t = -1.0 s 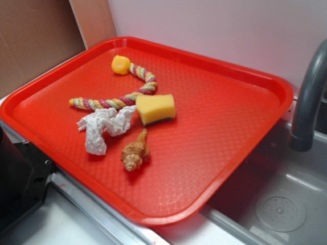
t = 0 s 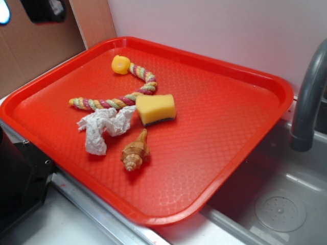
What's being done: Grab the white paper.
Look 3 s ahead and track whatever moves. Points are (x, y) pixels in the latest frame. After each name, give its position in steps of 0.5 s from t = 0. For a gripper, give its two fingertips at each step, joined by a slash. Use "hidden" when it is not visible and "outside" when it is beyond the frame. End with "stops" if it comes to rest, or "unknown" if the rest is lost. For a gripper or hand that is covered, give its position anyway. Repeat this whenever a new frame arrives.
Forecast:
crumpled white paper: (104, 126) (104, 126) (104, 126) (104, 127) (102, 128) (100, 79) (82, 23)
brown spiral seashell: (135, 153) (135, 153) (135, 153) (137, 157) (141, 168) stops
robot's right gripper: (16, 31)/(57, 31) (47, 92)/(91, 81) (81, 128)/(123, 120) (98, 154)/(138, 148) (102, 158)/(120, 156) (99, 111)/(111, 111) (74, 54)/(84, 56)

